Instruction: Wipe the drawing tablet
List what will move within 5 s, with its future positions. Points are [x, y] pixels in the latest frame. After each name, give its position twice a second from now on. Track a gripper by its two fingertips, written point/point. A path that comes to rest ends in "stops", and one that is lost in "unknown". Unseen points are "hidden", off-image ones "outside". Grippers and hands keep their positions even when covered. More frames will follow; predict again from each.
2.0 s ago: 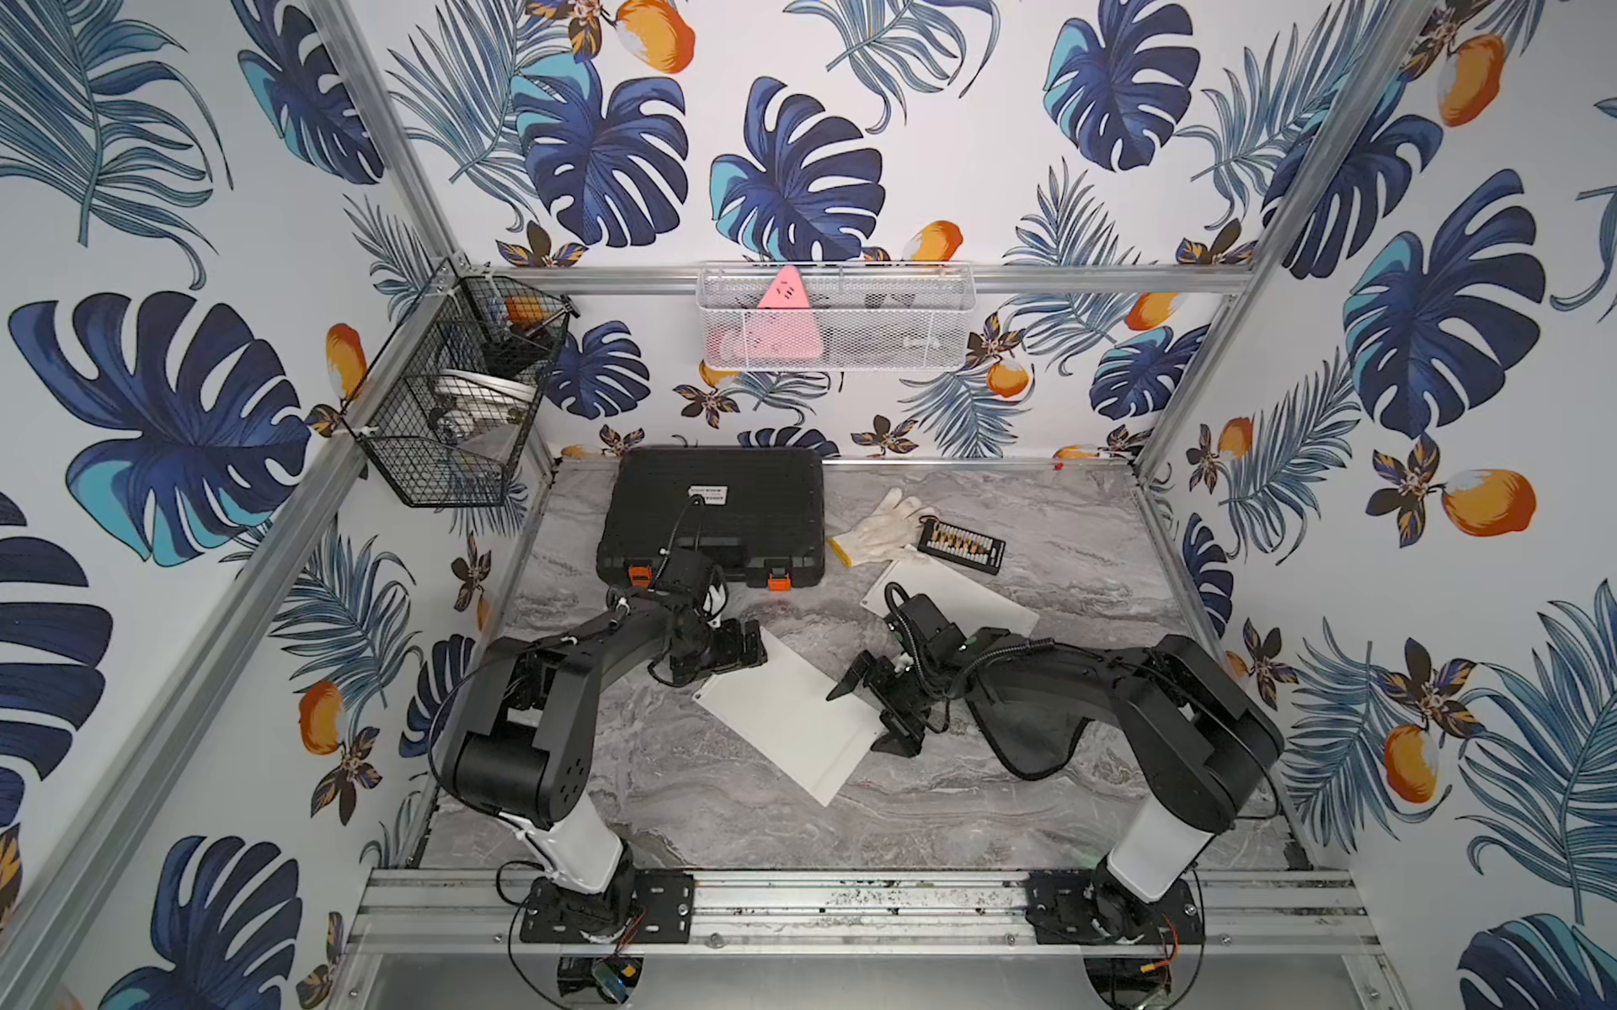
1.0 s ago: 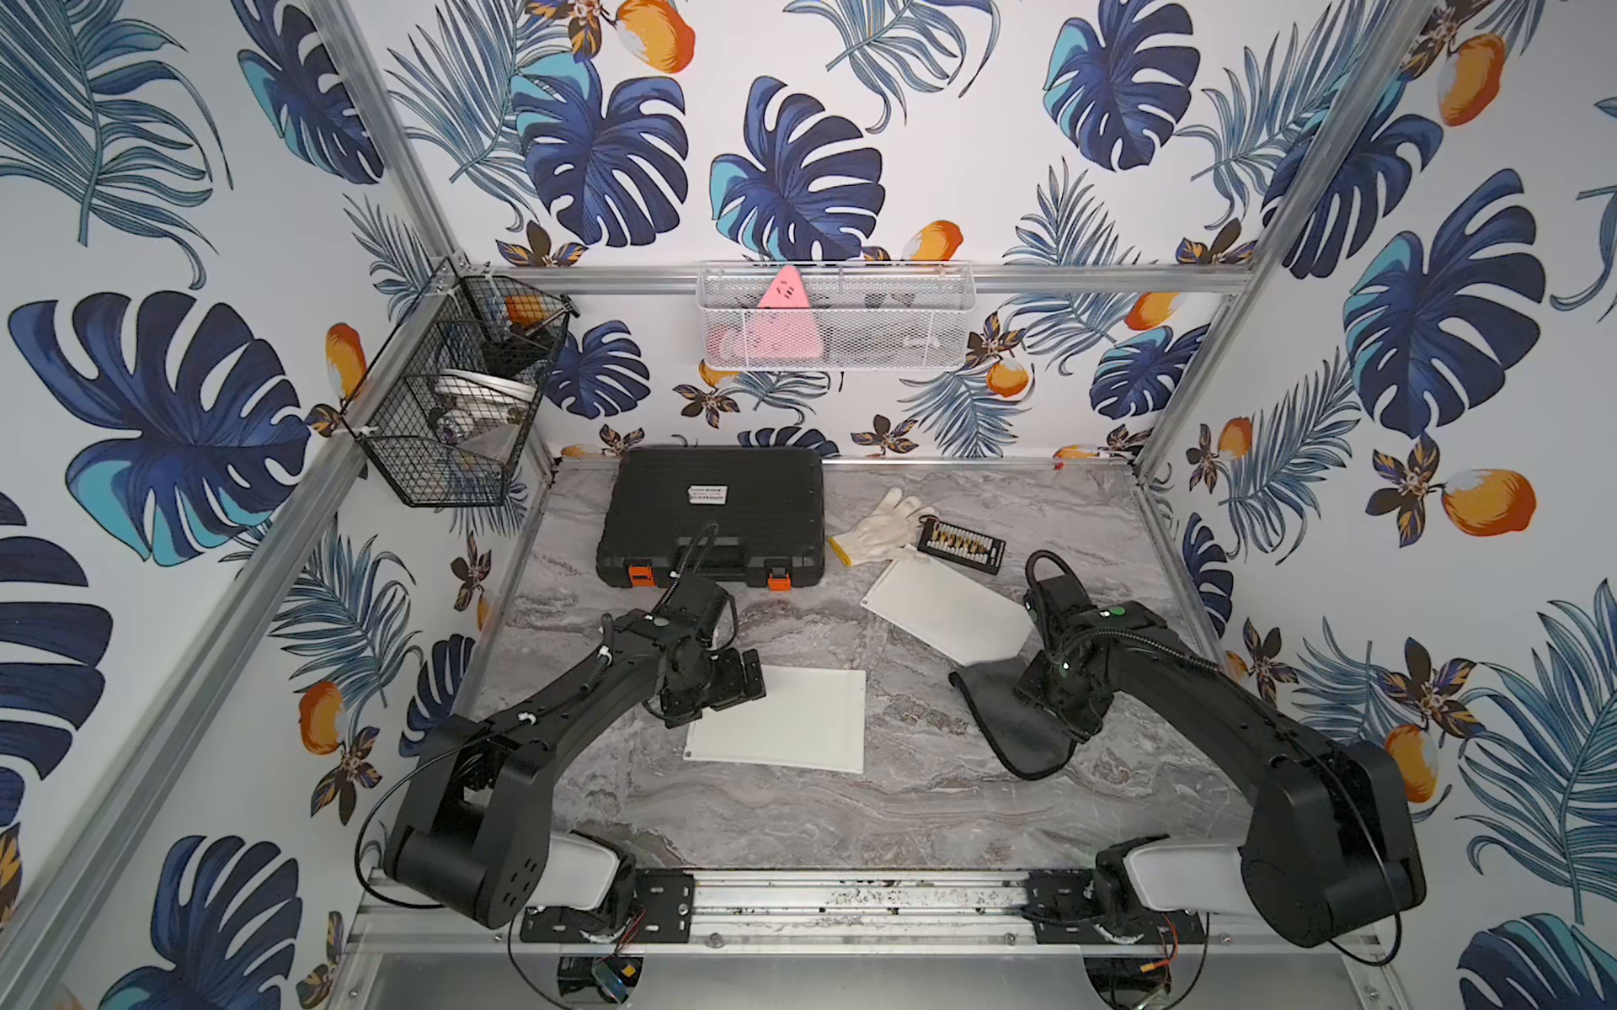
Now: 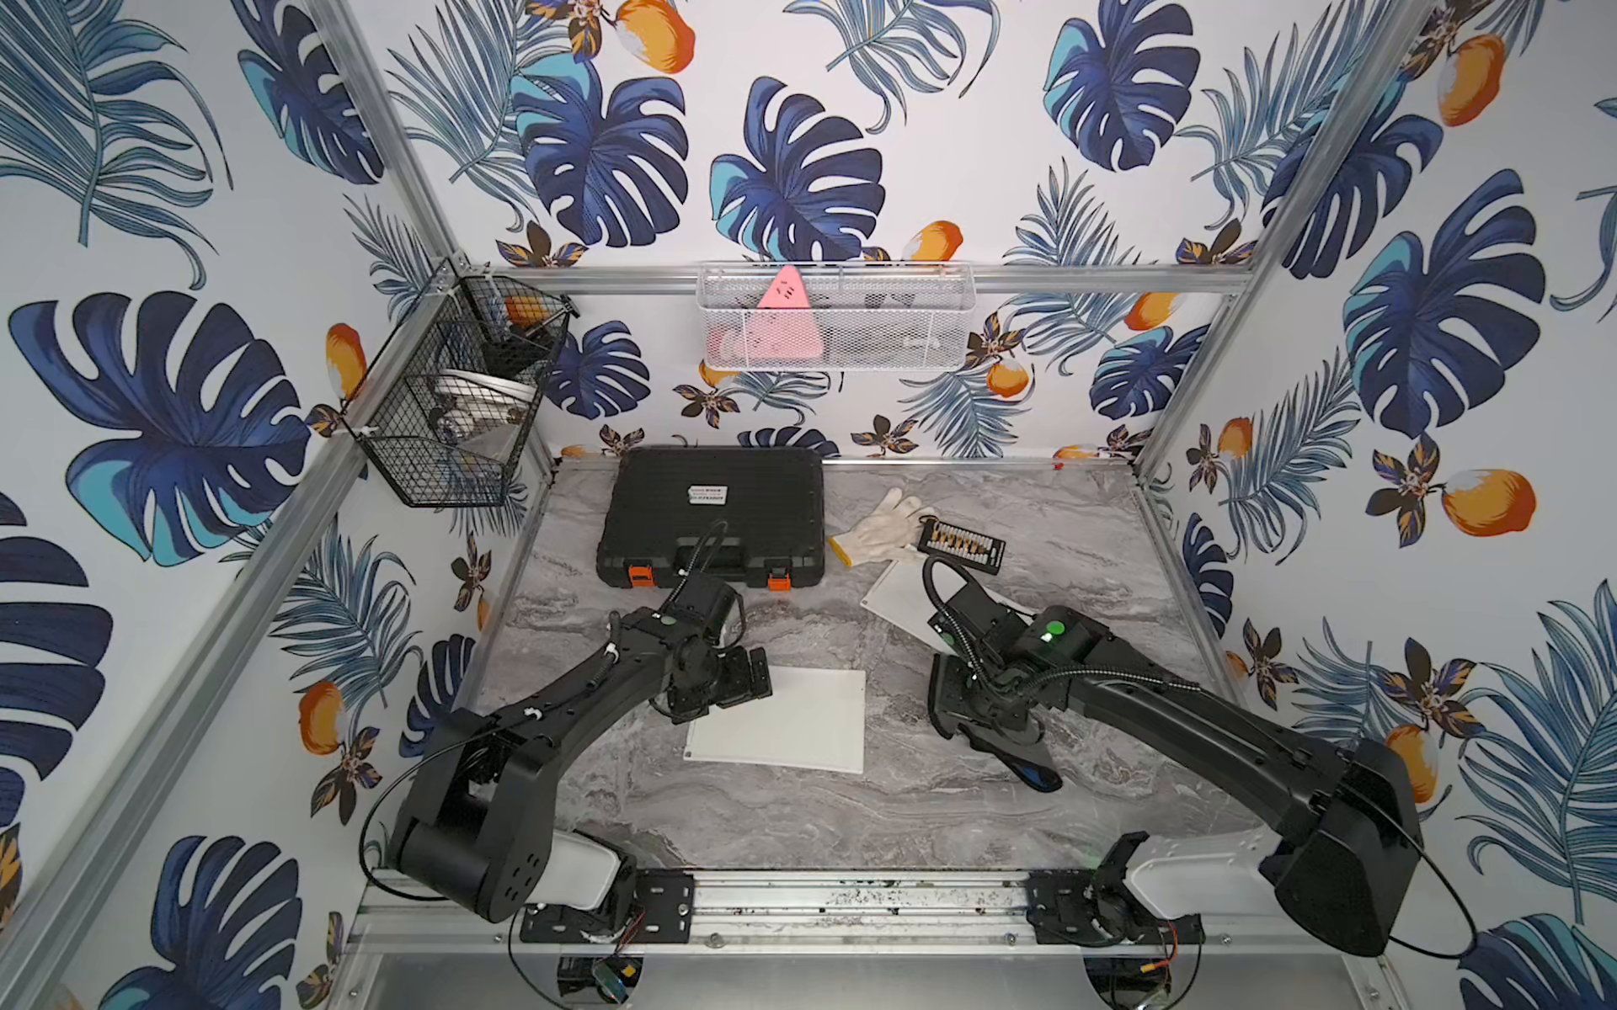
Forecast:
white drawing tablet: [776, 717] [776, 717] [776, 717] [776, 717] [776, 717] [776, 717] [776, 717] [791, 717] [814, 717] [814, 717] [829, 712]
grey and blue cloth: [988, 722] [948, 723] [975, 746] [980, 750] [966, 754] [946, 715] [898, 690] [884, 687] [872, 692] [796, 682] [882, 692]
robot's left gripper: [709, 706]/[768, 686] [708, 702]/[767, 681] [704, 711]/[763, 690] [702, 716]/[762, 695] [672, 713]/[730, 689] [665, 706]/[714, 687] [678, 708]/[701, 699] [704, 715]/[720, 709] [726, 717]/[739, 713] [727, 717]/[739, 713] [741, 710]/[749, 707]
robot's right gripper: [955, 710]/[956, 711] [1022, 663]/[1023, 664] [946, 728]/[948, 728] [961, 734]/[1005, 739] [953, 763]/[987, 769] [959, 722]/[964, 723] [895, 690]/[901, 691] [888, 687]/[893, 688] [873, 693]/[879, 694] [798, 687]/[804, 688] [883, 699]/[889, 700]

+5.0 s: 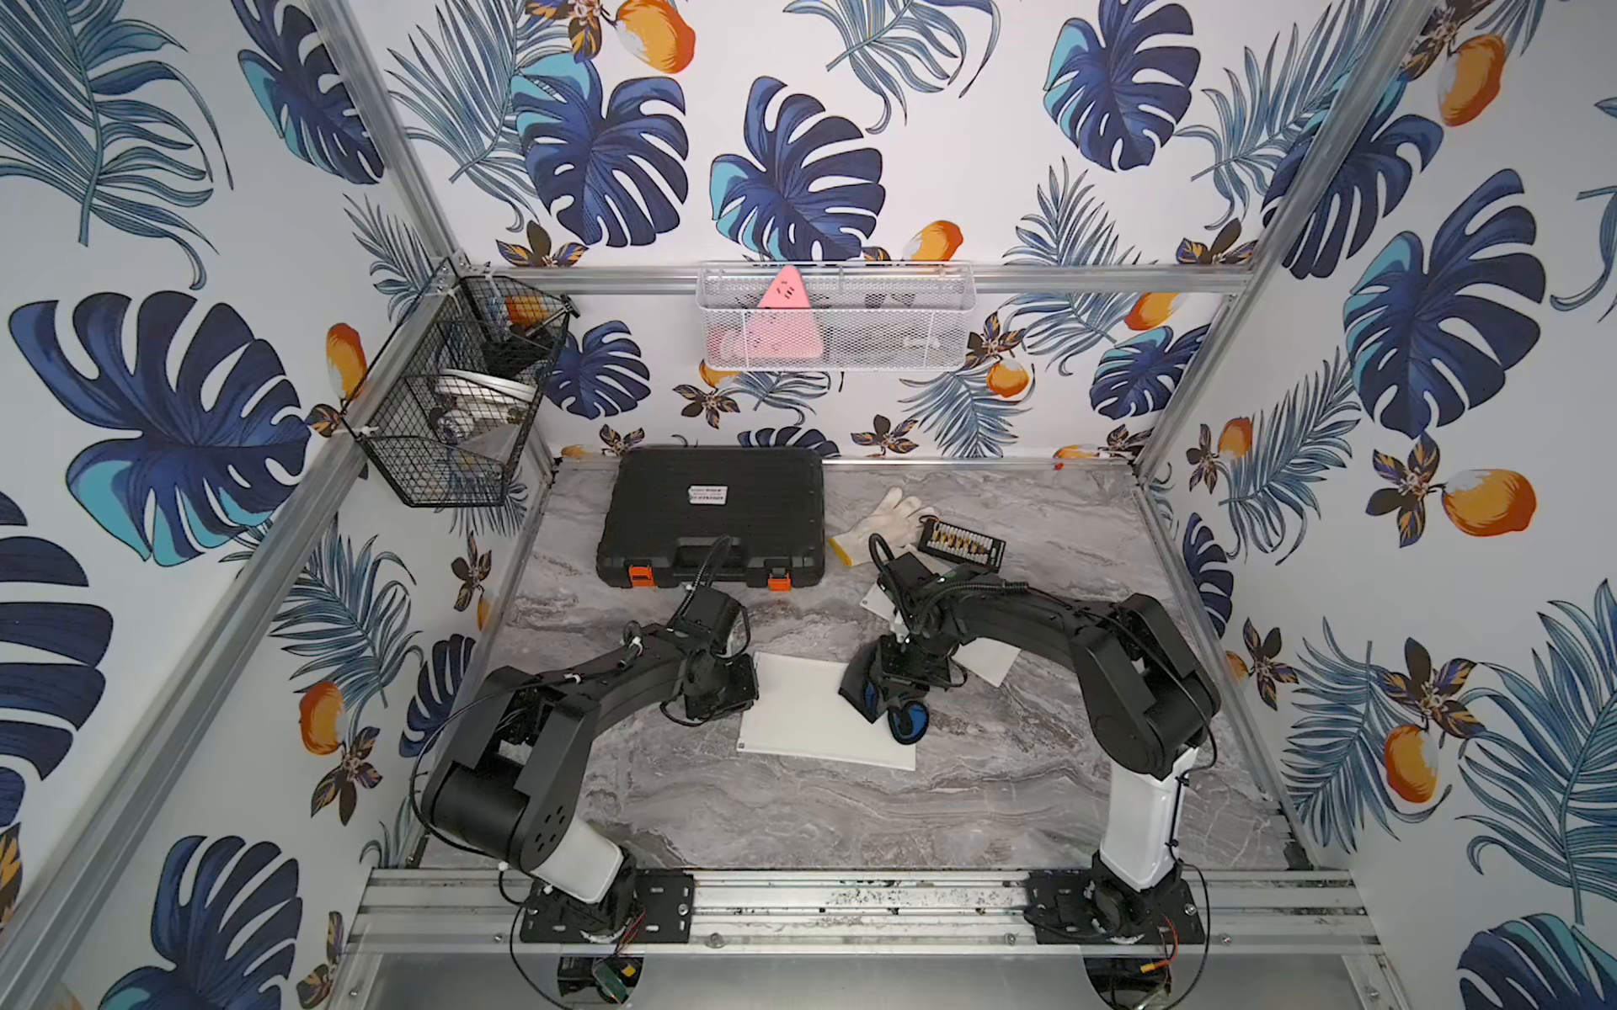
grey and blue cloth: [882, 692] [867, 704] [852, 717] [922, 727] [998, 730] [928, 697] [880, 706] [945, 711] [858, 708] [882, 693] [871, 677]
robot's right gripper: [883, 699]/[889, 700] [855, 706]/[860, 708] [854, 723]/[860, 724] [924, 735]/[930, 737] [998, 734]/[1004, 736] [895, 711]/[901, 712] [830, 715]/[835, 718] [989, 705]/[995, 708] [873, 709]/[878, 711] [827, 702]/[832, 704] [837, 687]/[842, 688]

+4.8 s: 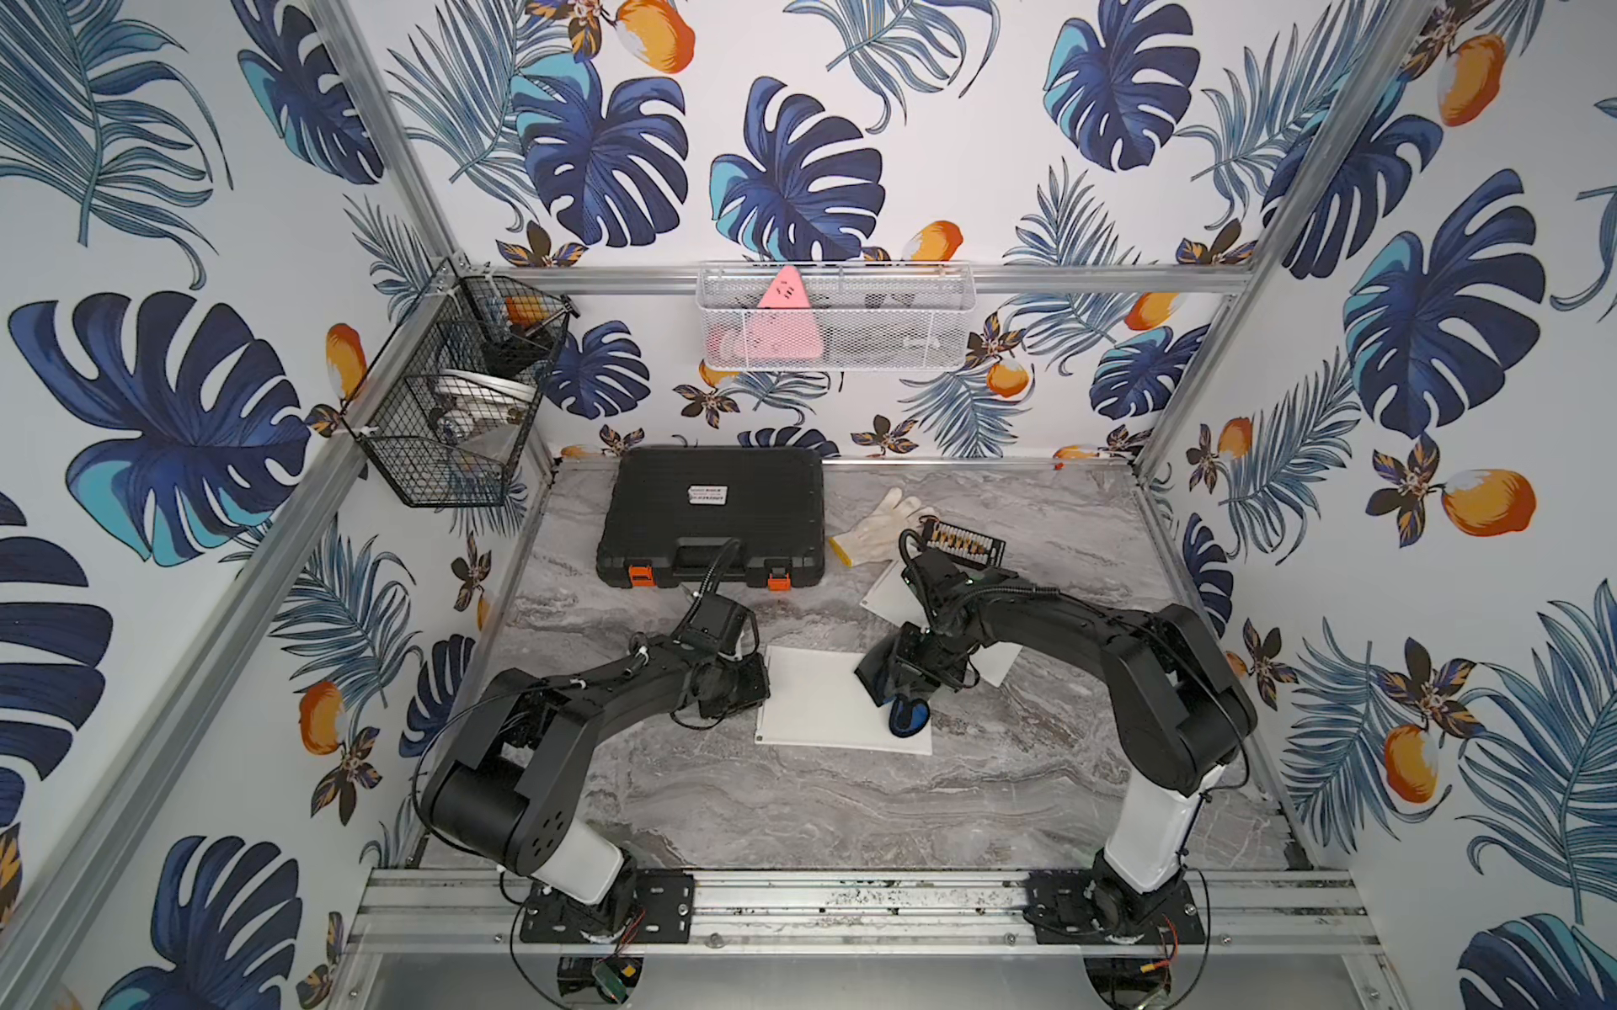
grey and blue cloth: [894, 684] [844, 669] [823, 673] [813, 702] [849, 722] [989, 715] [1043, 715] [1055, 722] stops
robot's left gripper: [754, 701]/[760, 699] [754, 701]/[760, 699] [755, 701]/[760, 699] [756, 700]/[762, 698] [756, 700]/[762, 698] [756, 699]/[762, 696] [728, 702]/[738, 699] [695, 684]/[743, 671] [665, 635]/[732, 618] [617, 646]/[683, 646] [629, 618]/[690, 614]
robot's right gripper: [895, 686]/[900, 688] [785, 668]/[790, 670] [794, 679]/[800, 680] [846, 712]/[851, 713] [813, 726]/[819, 728] [995, 720]/[1000, 723] [1046, 710]/[1051, 714] [1045, 680]/[1088, 714] [1083, 596]/[1149, 641] [1051, 628]/[1119, 649] [1044, 619]/[1107, 637]

